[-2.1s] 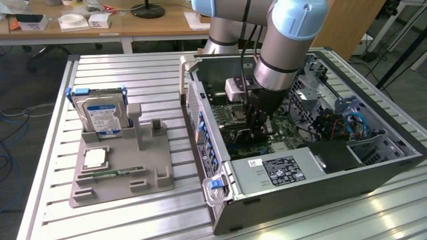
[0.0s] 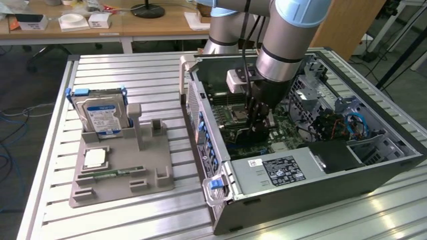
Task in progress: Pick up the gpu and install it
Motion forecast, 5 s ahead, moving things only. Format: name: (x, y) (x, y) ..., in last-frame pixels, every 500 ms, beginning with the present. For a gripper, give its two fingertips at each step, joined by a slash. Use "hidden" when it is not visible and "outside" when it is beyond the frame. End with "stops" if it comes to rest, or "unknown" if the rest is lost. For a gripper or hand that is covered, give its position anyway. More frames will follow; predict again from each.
gripper: (247, 127)/(249, 132) (247, 127)/(249, 132) (247, 127)/(249, 132) (247, 127)/(249, 132) (247, 125)/(250, 133) (246, 118)/(252, 131) (247, 120)/(250, 128) (249, 124)/(249, 125) stops

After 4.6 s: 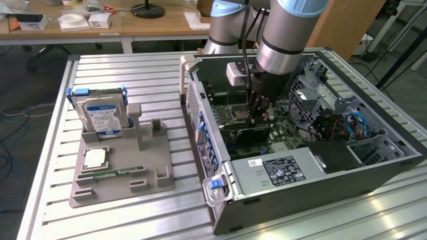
gripper: (249, 124)/(249, 124) (249, 124)/(249, 124) (247, 124)/(247, 125) (247, 126)/(247, 126) (246, 126)/(246, 126) (244, 125)/(244, 125) (239, 125)/(240, 125) (235, 125)/(235, 126) (232, 124)/(232, 125) (228, 124)/(228, 124) (225, 122)/(225, 122)

